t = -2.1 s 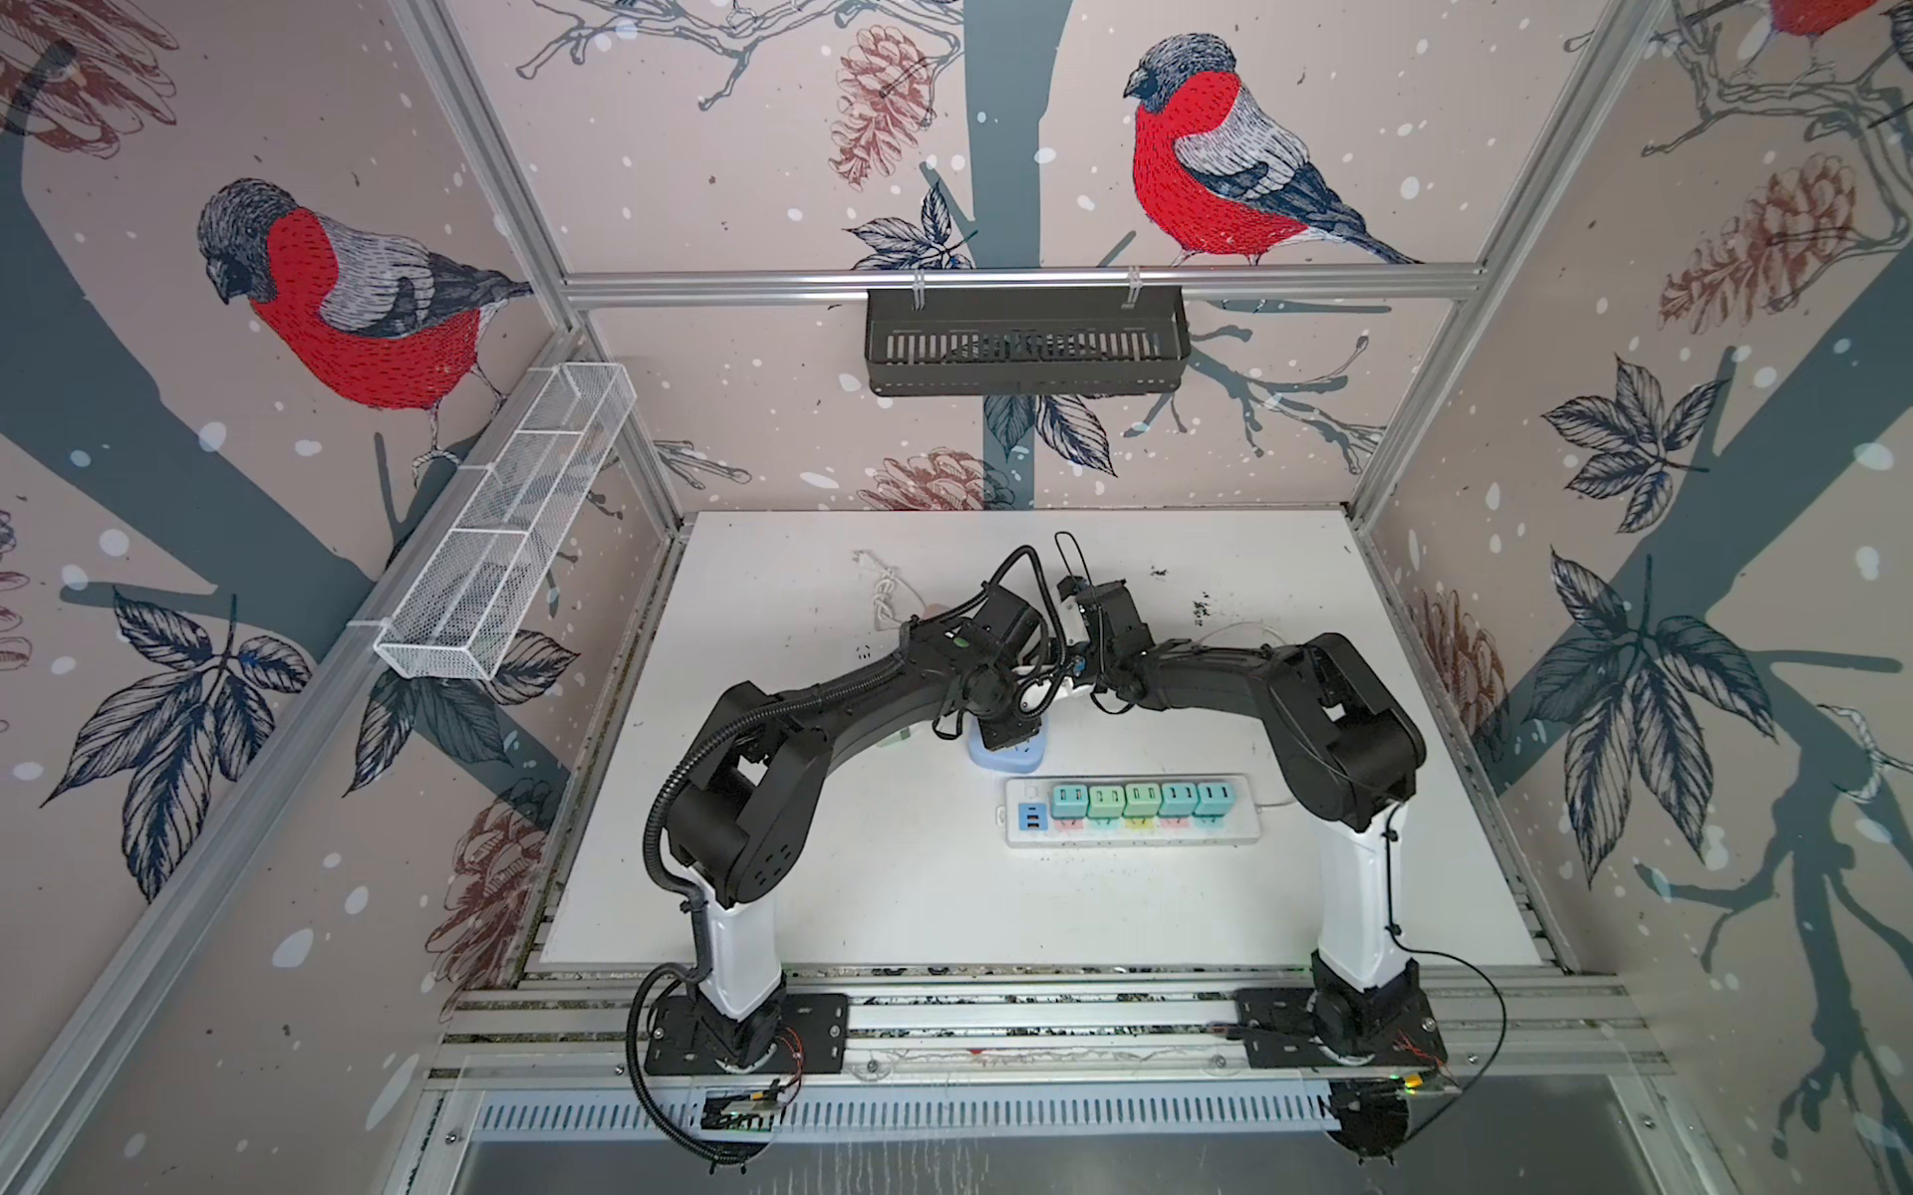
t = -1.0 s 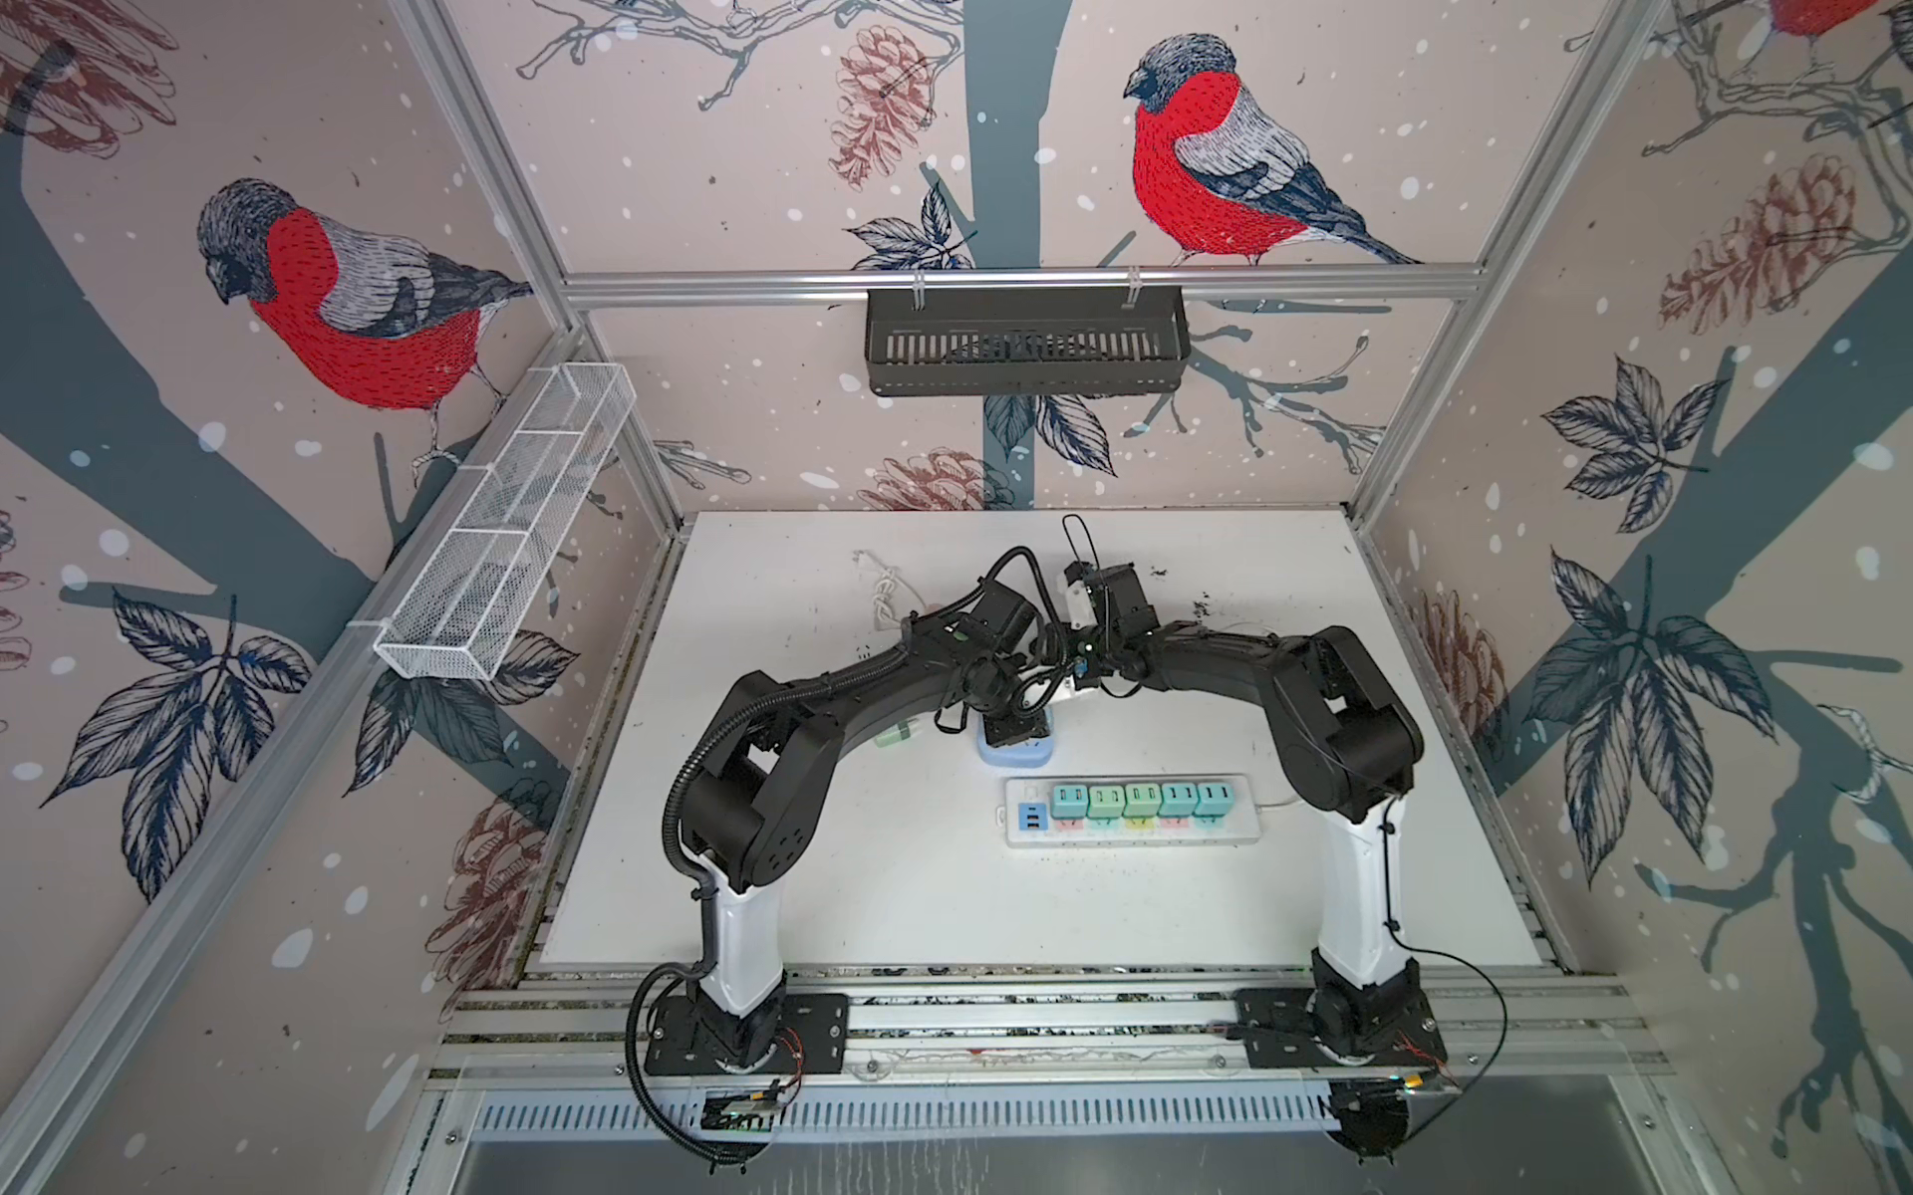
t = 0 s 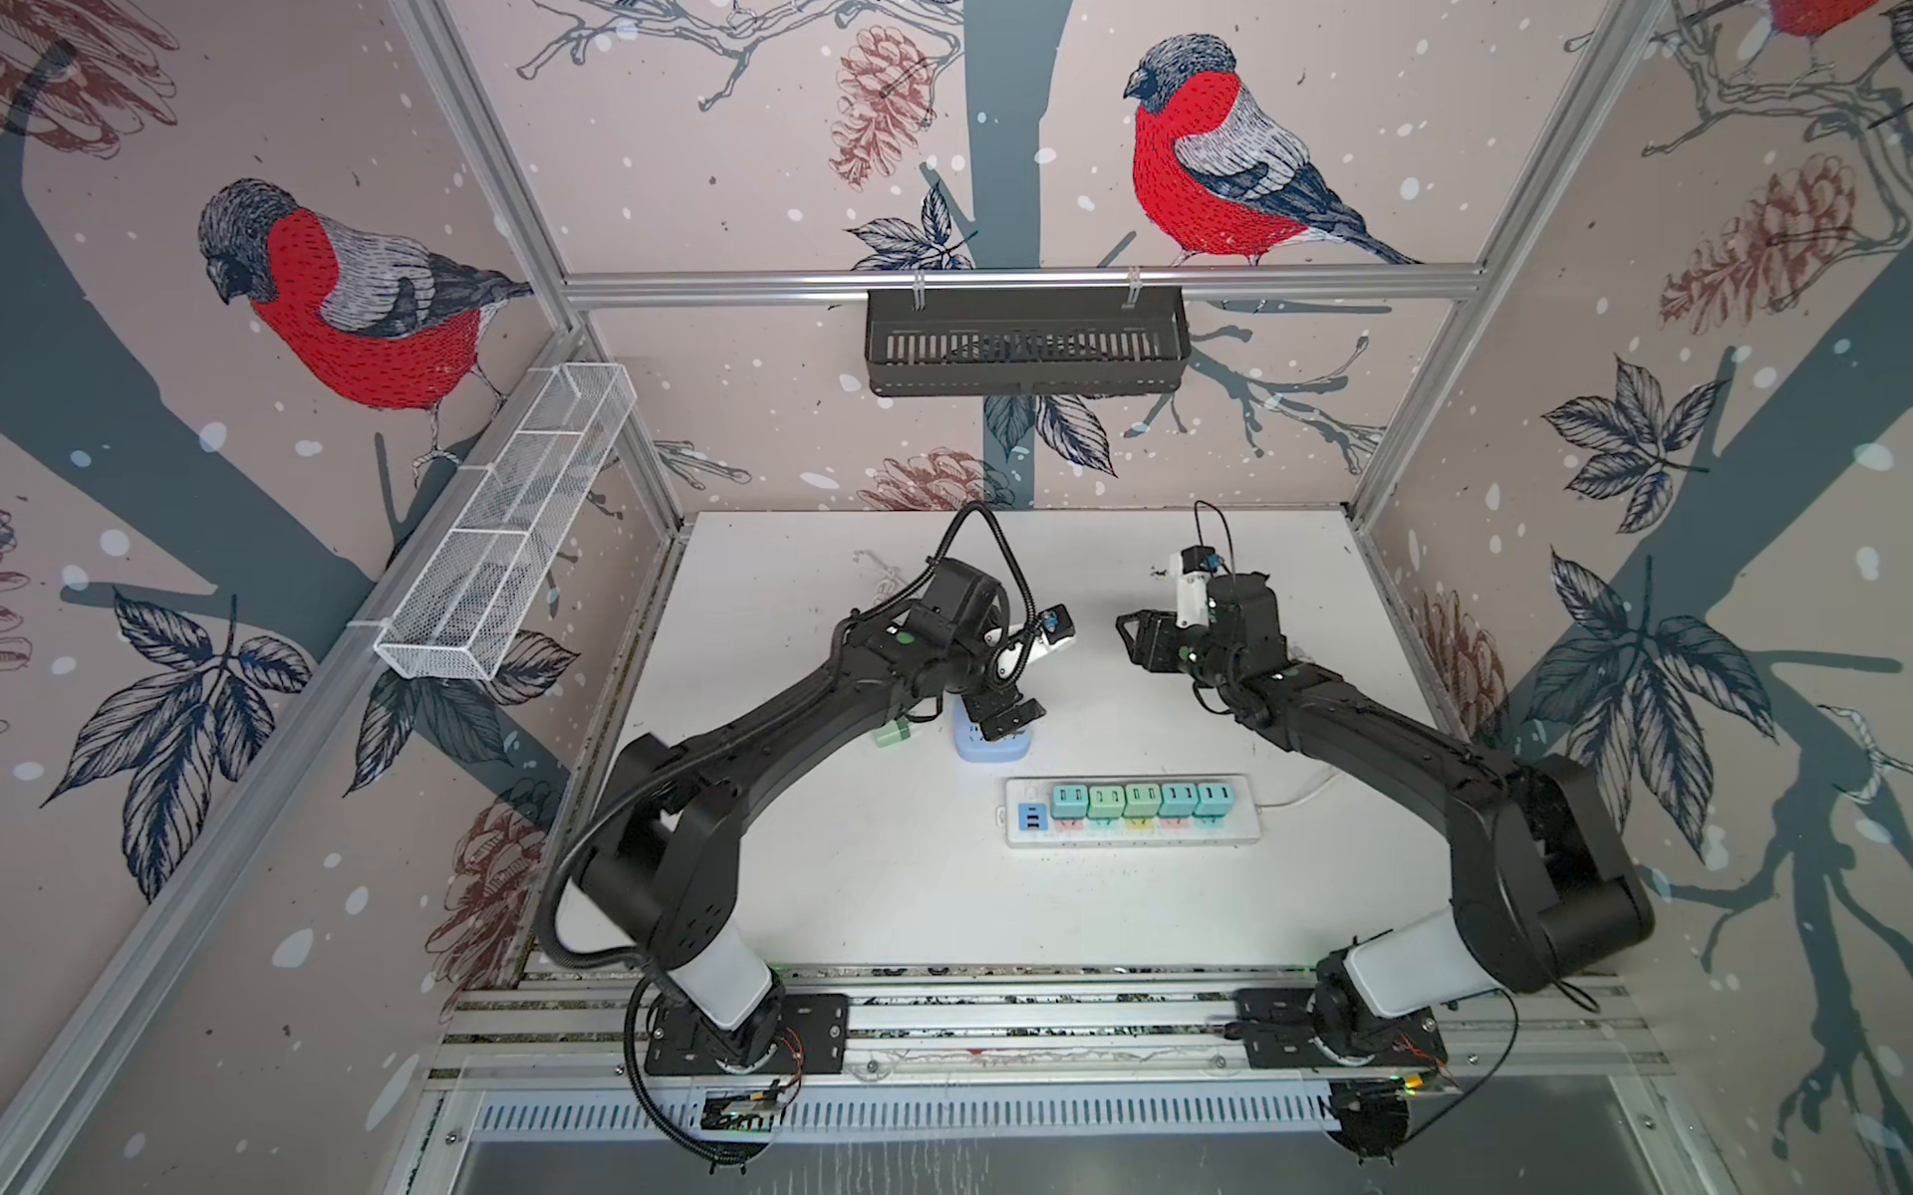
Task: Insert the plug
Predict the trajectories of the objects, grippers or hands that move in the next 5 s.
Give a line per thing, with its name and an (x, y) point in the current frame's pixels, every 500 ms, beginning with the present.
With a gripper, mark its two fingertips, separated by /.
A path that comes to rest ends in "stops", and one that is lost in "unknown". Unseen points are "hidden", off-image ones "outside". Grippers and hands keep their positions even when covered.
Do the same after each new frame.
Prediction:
pink plug: hidden (936, 618) (936, 618) (936, 618) hidden hidden hidden hidden hidden hidden (1023, 711)
robot's left gripper: (1014, 644)/(1042, 713) (875, 647)/(947, 686) (740, 732)/(811, 694) (710, 766)/(778, 722) (724, 774)/(790, 736) (732, 776)/(798, 739) (733, 773)/(799, 737) (733, 773)/(799, 738) (735, 774)/(801, 739) (748, 769)/(815, 739) (792, 741)/(859, 736)
robot's right gripper: (1117, 622)/(1153, 624) (1085, 624)/(1126, 619) (974, 627)/(1040, 615) (924, 612)/(990, 612) (892, 610)/(936, 610) (911, 622)/(954, 624) (920, 615)/(949, 616) (914, 633)/(943, 629) (922, 656)/(951, 647) (977, 695)/(1006, 680) (1011, 723)/(1040, 703)

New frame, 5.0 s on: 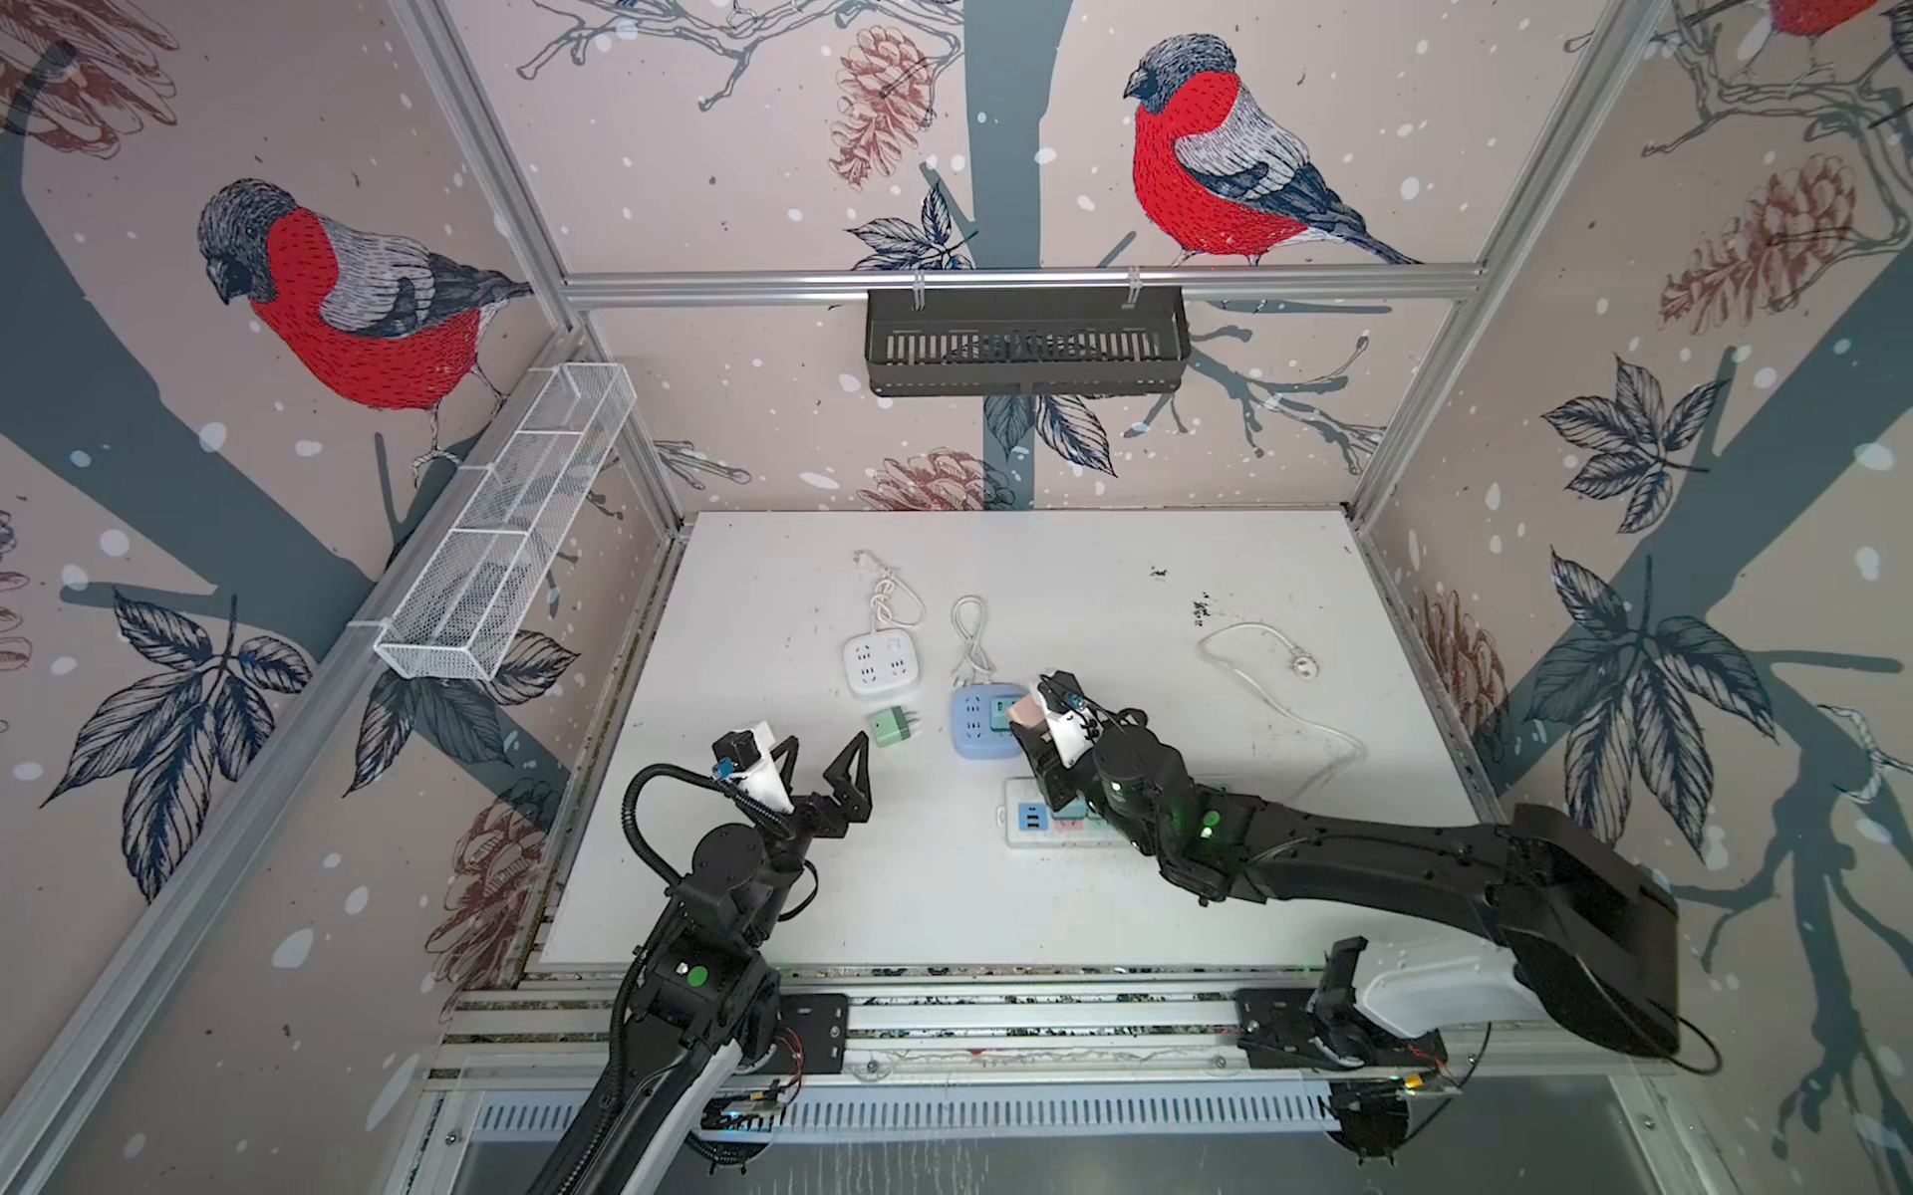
pink plug: (1025, 711) (1032, 731) (1038, 752) (1040, 767) (1023, 761) hidden hidden hidden hidden hidden hidden
robot's left gripper: (797, 739)/(863, 735) (870, 713)/(925, 730) (944, 732)/(991, 766) (1002, 745)/(1045, 781) (1013, 755)/(1040, 778) (1015, 757)/(1031, 771) (990, 736)/(1008, 752) (983, 753)/(995, 774) (966, 732)/(976, 752) (963, 713)/(967, 734) (976, 709)/(978, 730)
robot's right gripper: (1014, 724)/(1042, 704) (1067, 734)/(1096, 712) (1062, 769)/(1088, 740) (1024, 792)/(1046, 758) (1009, 787)/(1031, 752) (1003, 784)/(1026, 750) (1050, 786)/(1115, 717) (1197, 679)/(1277, 679) (1233, 674)/(1309, 694) stops

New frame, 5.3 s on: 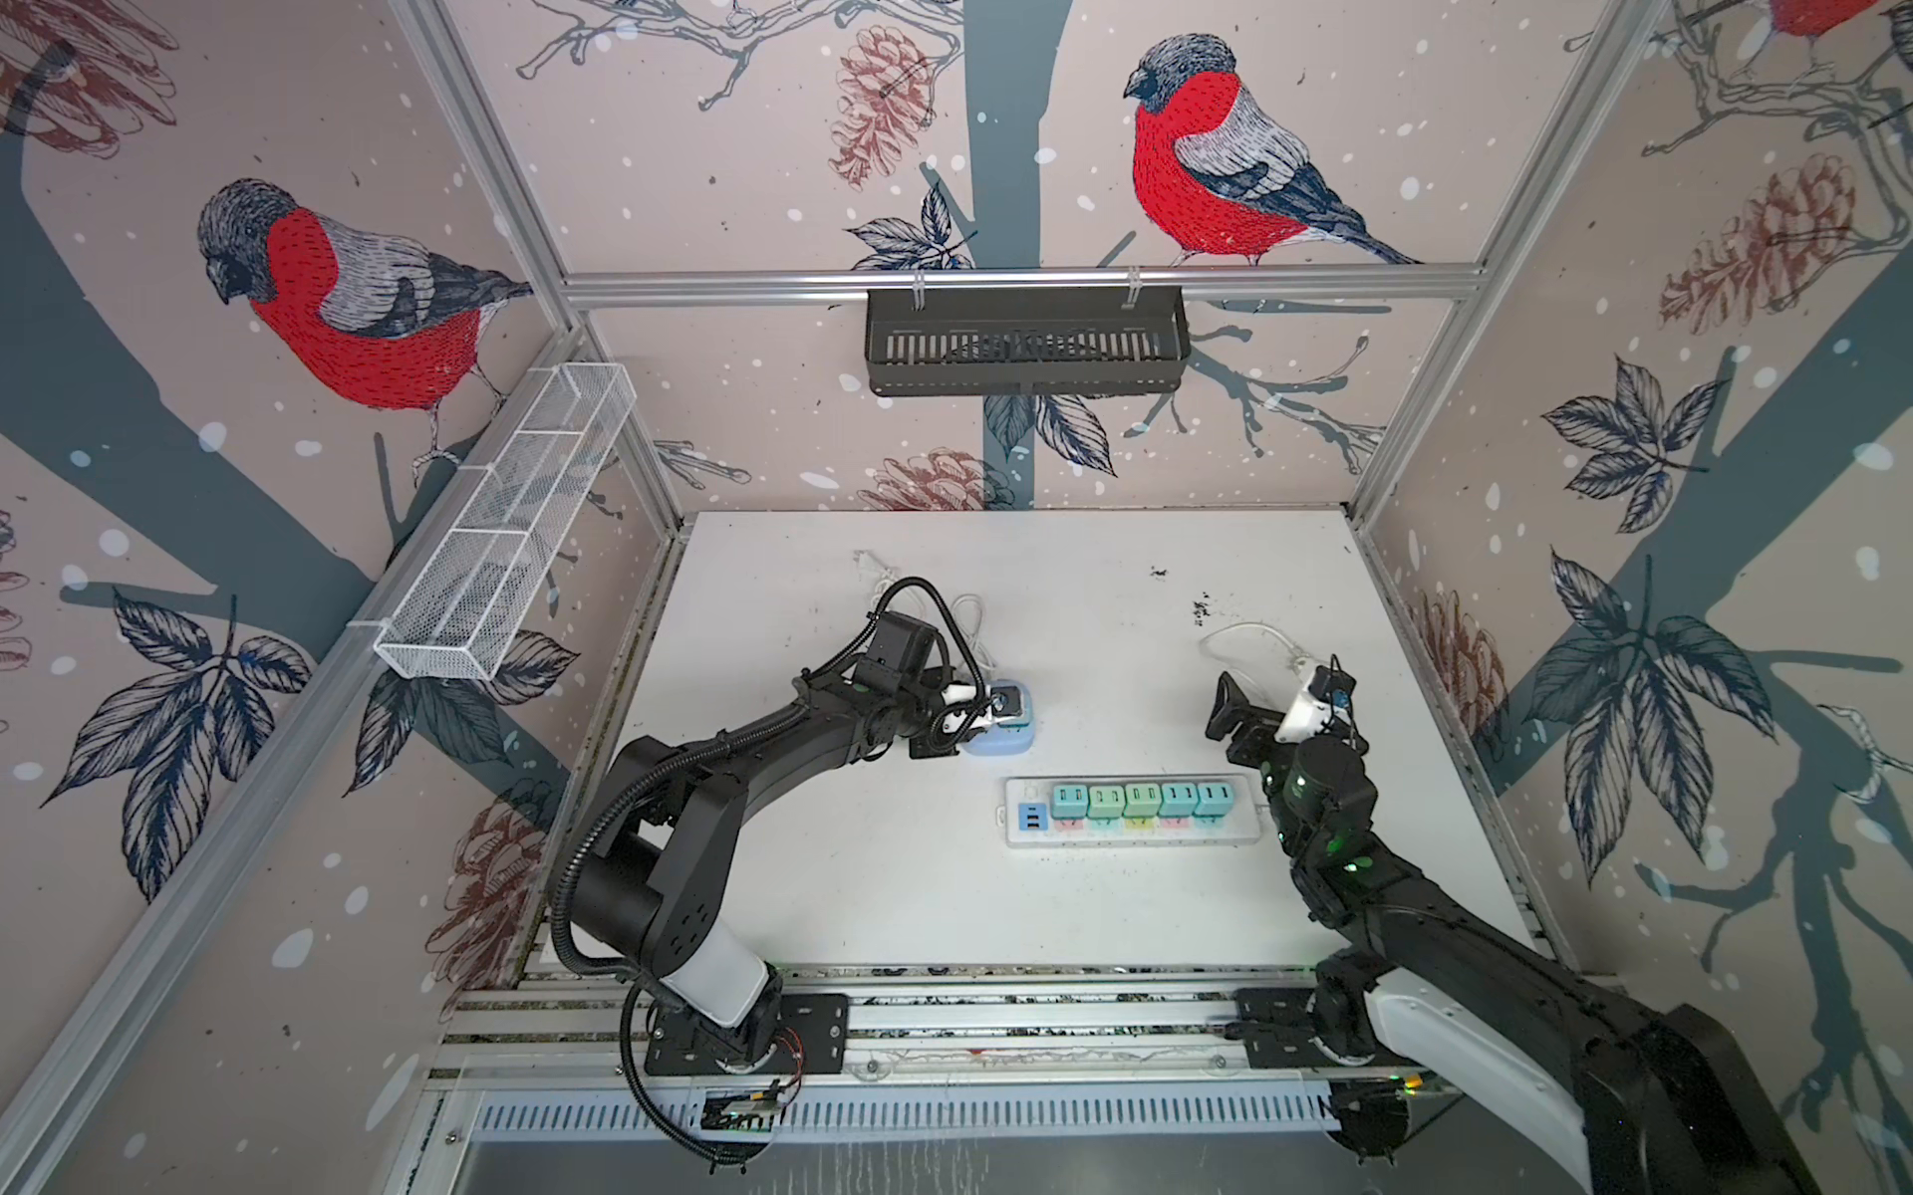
blue square socket block: (998, 717) (998, 717) (1000, 717) (1005, 711) (1010, 704) (1013, 699) (1024, 688) (1037, 683) stops
teal plug: (1016, 708) (1018, 708) (1019, 708) (1023, 704) (1029, 696) (1034, 687) (1043, 674) (1056, 669) stops
pink plug: hidden hidden hidden hidden (1000, 699) (1004, 690) (1013, 679) (1025, 676) stops
robot's left gripper: (981, 708)/(982, 729) (982, 711)/(983, 732) (987, 708)/(988, 729) (994, 701)/(995, 722) (997, 693)/(998, 712) (1001, 688)/(1003, 707) (1010, 681)/(1014, 699) (1029, 674)/(1033, 692) (1014, 648)/(1033, 712) (887, 649)/(955, 692) (754, 753)/(826, 727)
robot's right gripper: (1225, 676)/(1299, 694) (1225, 676)/(1298, 694) (1224, 676)/(1298, 693) (1224, 676)/(1298, 693) (1224, 675)/(1298, 693) (1224, 675)/(1298, 693) (1224, 675)/(1298, 693) (1224, 675)/(1298, 693) (1223, 676)/(1297, 693) (1217, 672)/(1291, 689) (1171, 655)/(1246, 667)

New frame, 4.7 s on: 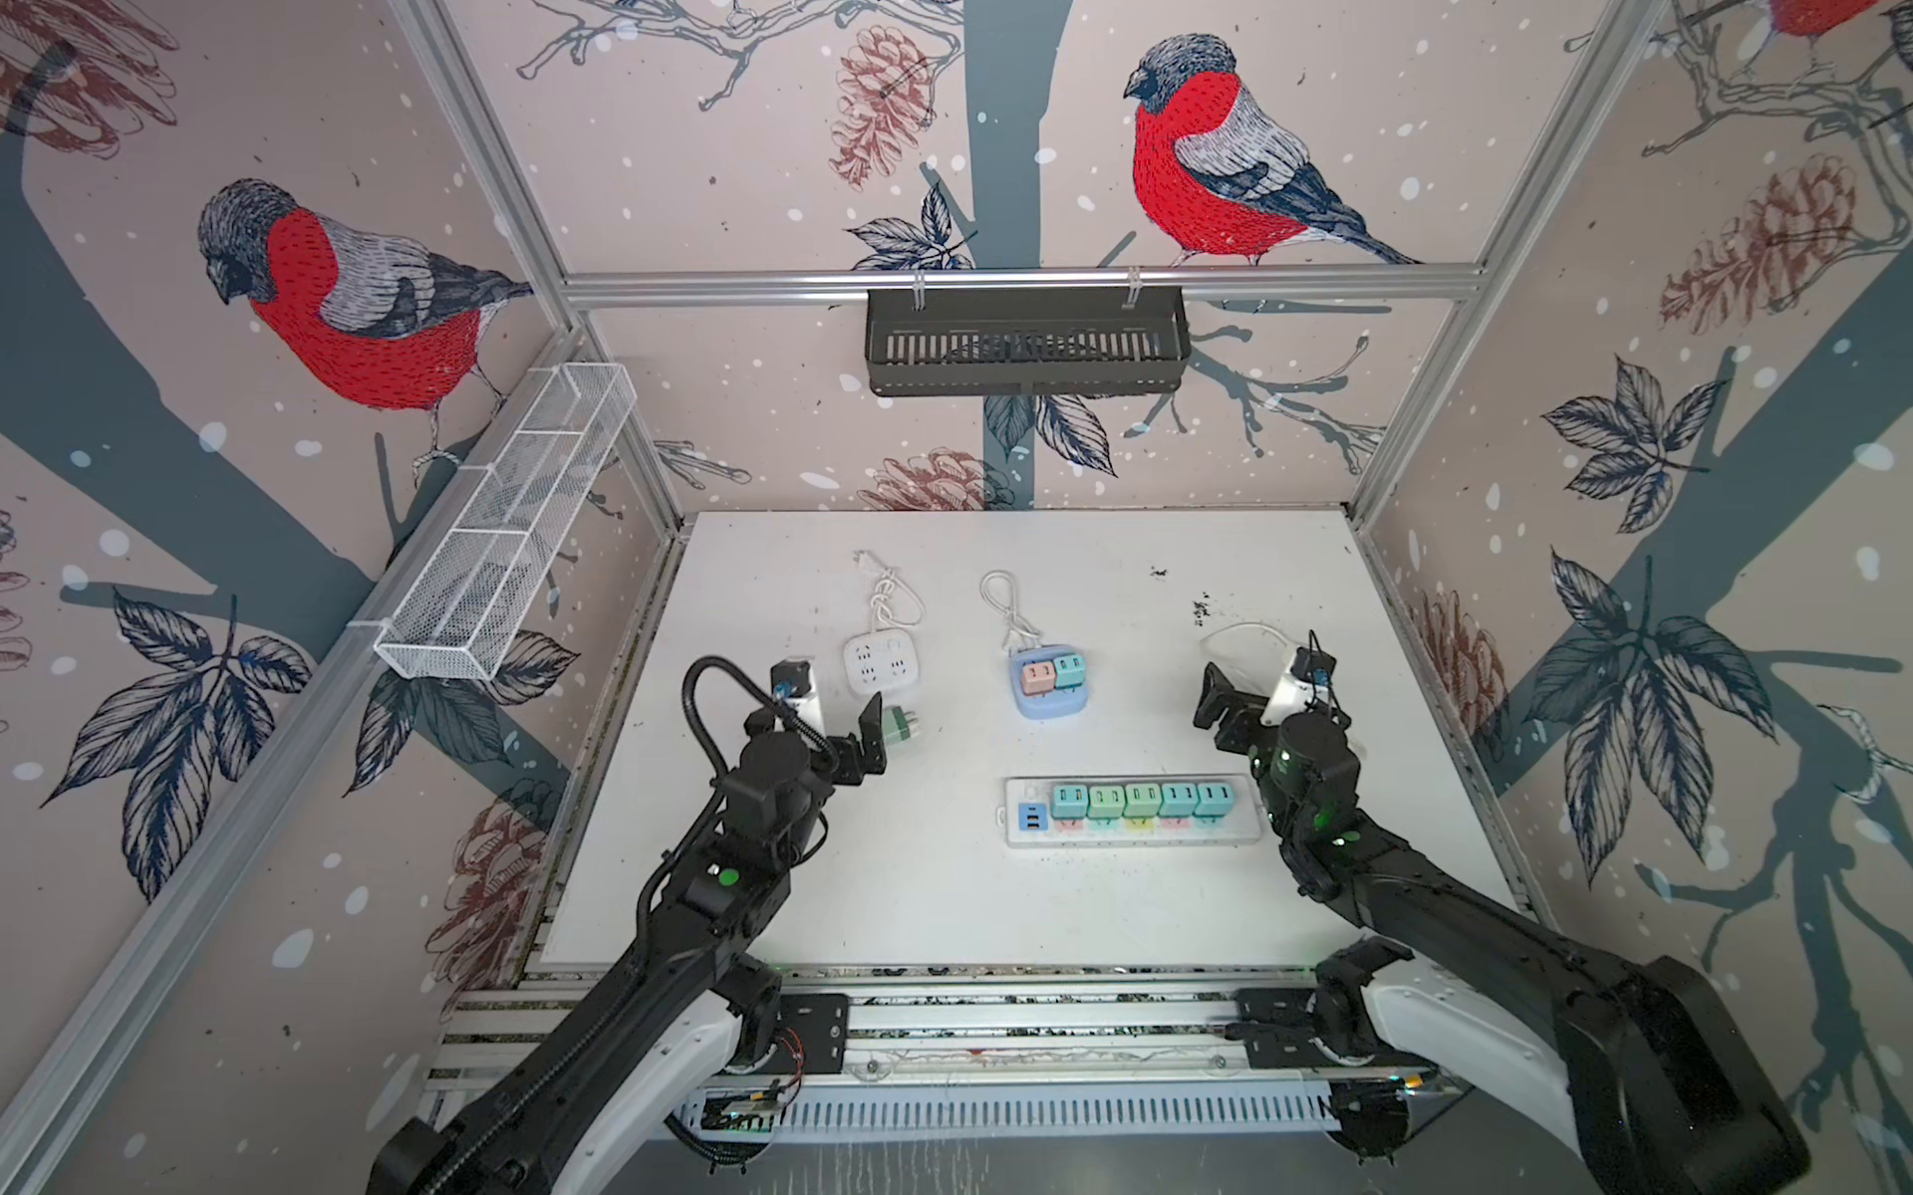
white square socket block: (879, 663) (879, 663) (881, 667) (882, 674) (879, 673) (888, 675) (903, 699) (939, 741) stops
green plug: (888, 726) (888, 726) (888, 726) (888, 726) (888, 726) (888, 726) (894, 747) (903, 789) (903, 789) (903, 789) hidden
robot's left gripper: (800, 695)/(878, 698) (737, 764)/(807, 726) (764, 668)/(831, 629) (820, 600)/(882, 578) (839, 605)/(899, 588) (851, 632)/(910, 616) (865, 668)/(927, 654) (908, 696)/(968, 695) (869, 664)/(941, 659) (764, 742)/(840, 723) (742, 772)/(811, 742)
robot's right gripper: (1210, 666)/(1284, 682) (1116, 651)/(1194, 653) (1026, 700)/(1097, 682) (1037, 721)/(1106, 699) (1034, 726)/(1101, 702) (1037, 731)/(1103, 706) (1034, 734)/(1099, 710) (1017, 752)/(1077, 721) (994, 783)/(1049, 737) (940, 810)/(991, 754) (889, 798)/(925, 753)

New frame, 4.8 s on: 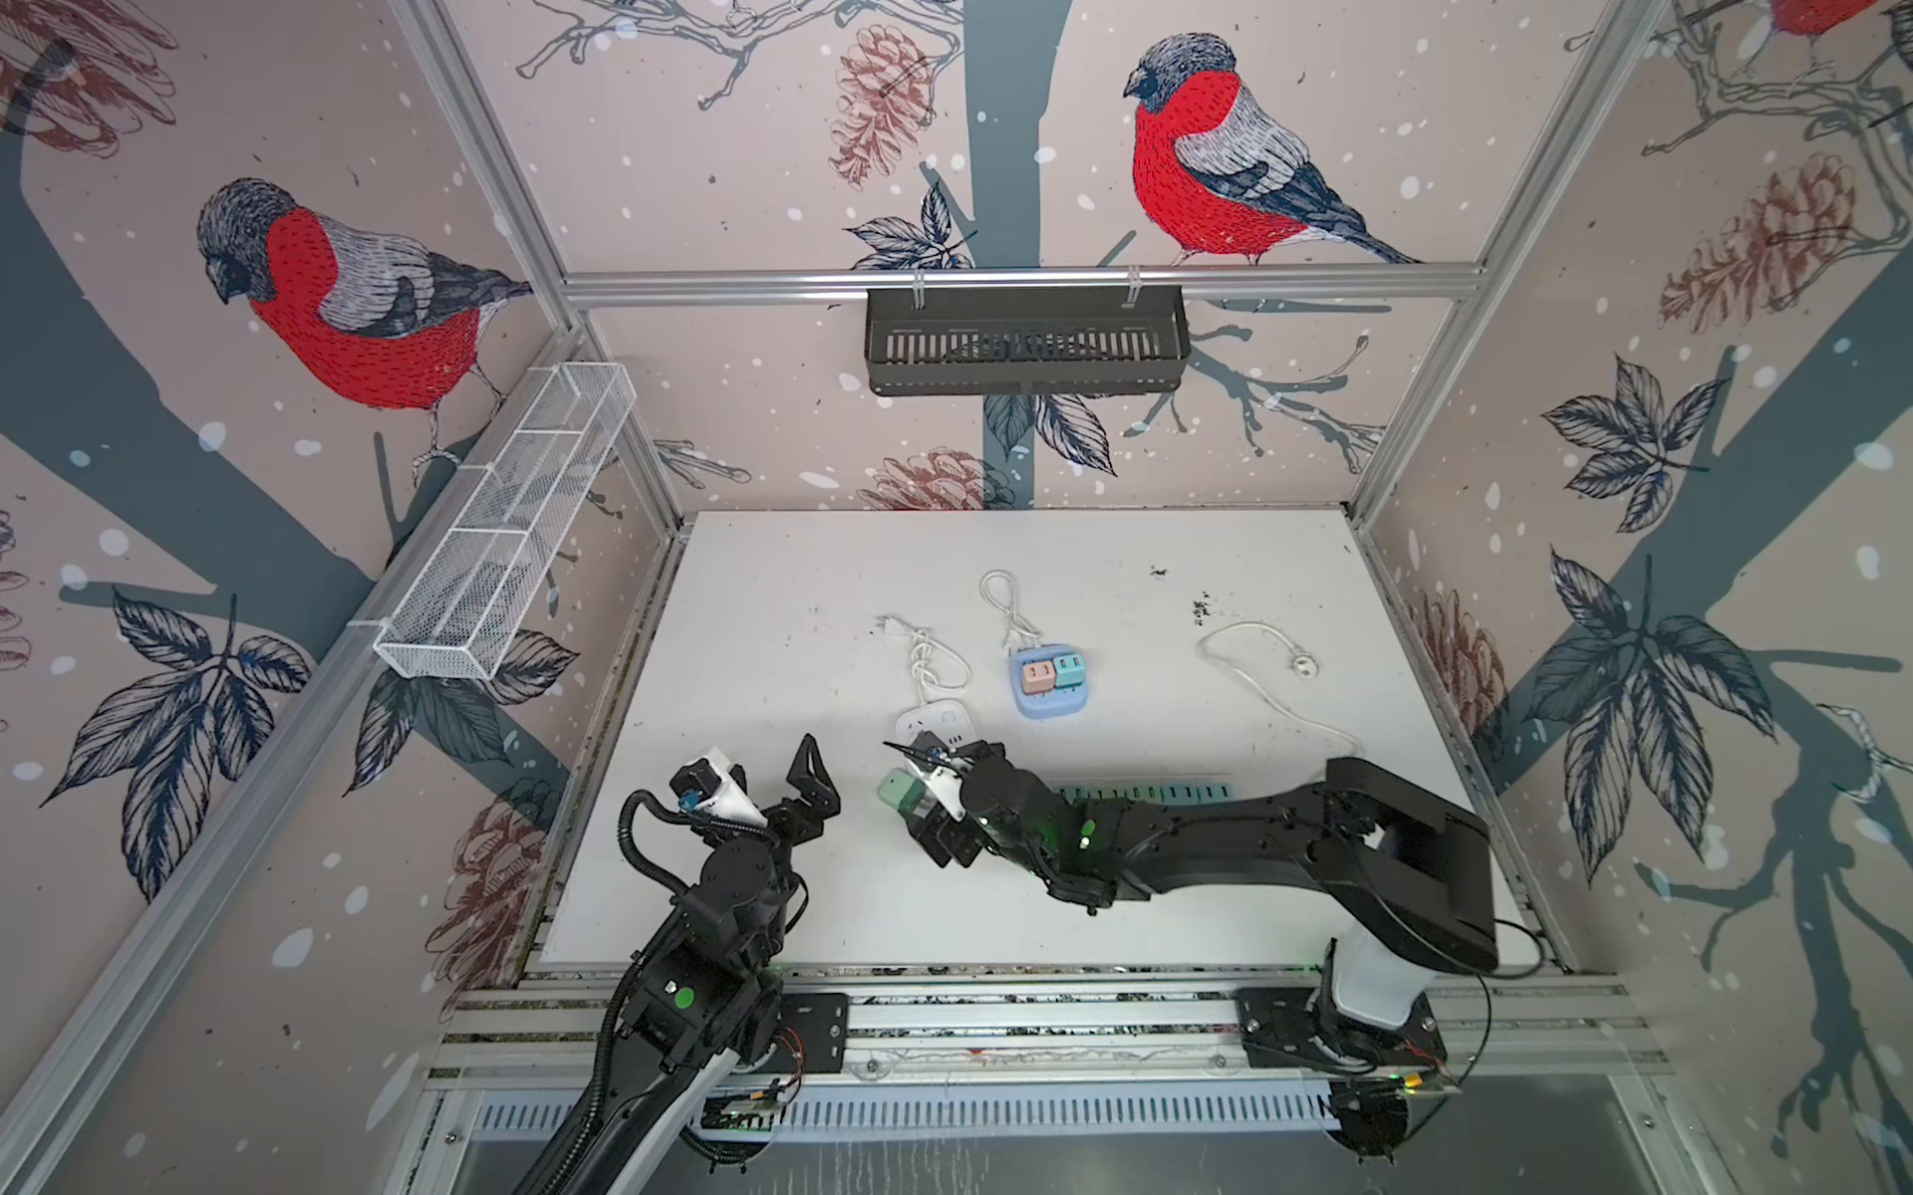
green plug: (903, 789) hidden (892, 808) (908, 805) (960, 772) (994, 762) (1029, 753) (1038, 751) (1010, 761) (992, 758) (983, 750)
robot's left gripper: (742, 768)/(810, 739) (744, 774)/(812, 744) (740, 772)/(807, 742) (741, 771)/(809, 742) (758, 764)/(827, 744) (839, 738)/(898, 742) (913, 744)/(954, 765) (952, 755)/(992, 781) (999, 765)/(1029, 786) (1005, 766)/(1021, 777) (973, 733)/(992, 746)
robot's right gripper: (902, 810)/(946, 755) (874, 816)/(902, 777) (878, 833)/(902, 796) (896, 826)/(914, 798) (971, 783)/(994, 755) (1025, 759)/(1051, 733) (1041, 748)/(1069, 720) (1021, 769)/(1045, 736) (990, 789)/(1011, 753) (985, 791)/(1005, 755) (1045, 810)/(1106, 731)

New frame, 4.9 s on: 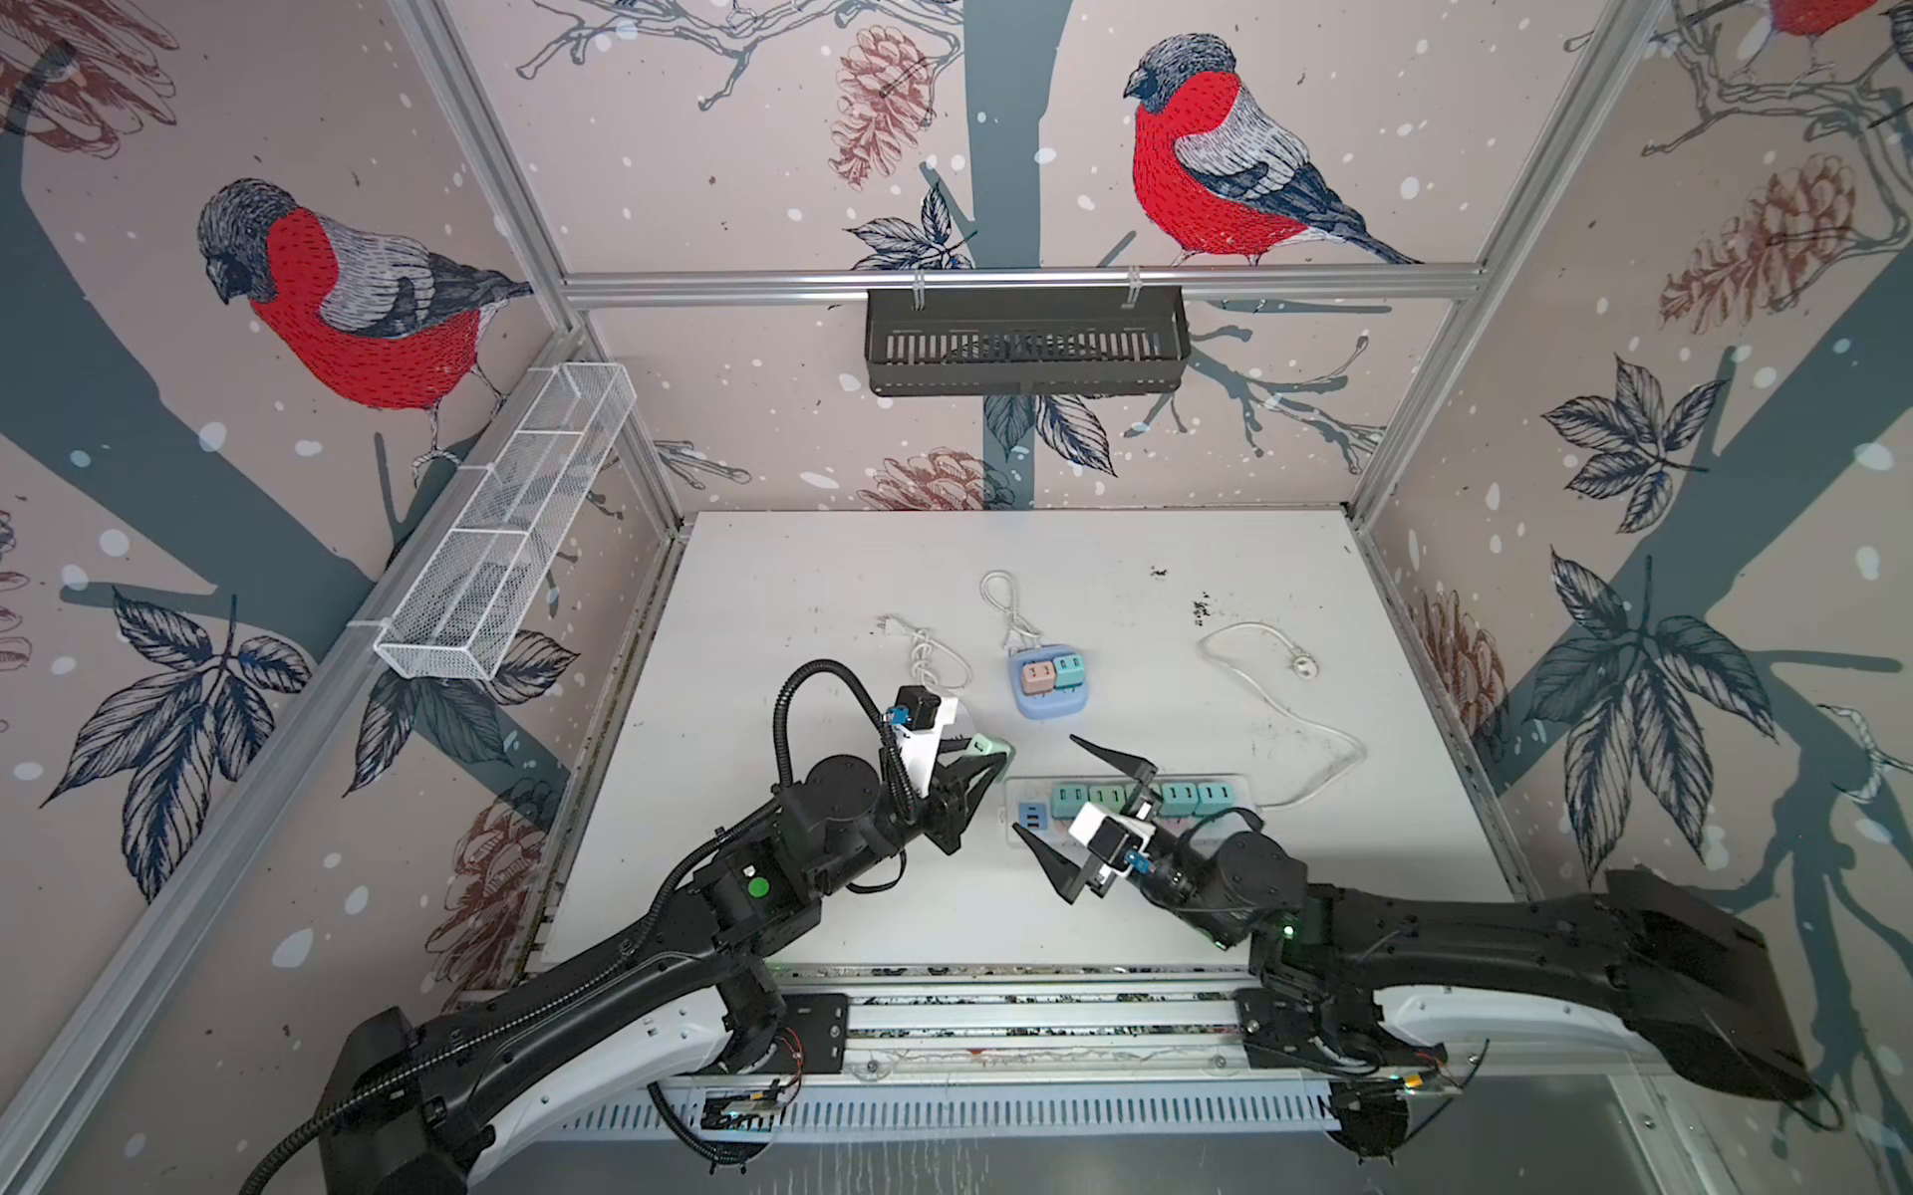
green plug: (983, 750) hidden hidden hidden hidden hidden hidden hidden hidden hidden (948, 720)
robot's left gripper: (985, 743)/(1003, 756) (962, 716)/(981, 733) (941, 724)/(954, 744) (942, 718)/(952, 737) (955, 713)/(965, 733) (961, 721)/(970, 741) (963, 719)/(972, 738) (954, 711)/(963, 729) (952, 709)/(964, 732) (915, 652)/(964, 715) (787, 682)/(862, 696)
robot's right gripper: (1018, 822)/(1072, 739) (1183, 698)/(1266, 677) (1216, 695)/(1293, 700) (1213, 695)/(1289, 697) (1210, 696)/(1285, 698) (1207, 697)/(1282, 698) (1206, 697)/(1281, 697) (1205, 696)/(1280, 696) (1204, 695)/(1279, 695) (1223, 685)/(1299, 693) (1266, 652)/(1338, 690)

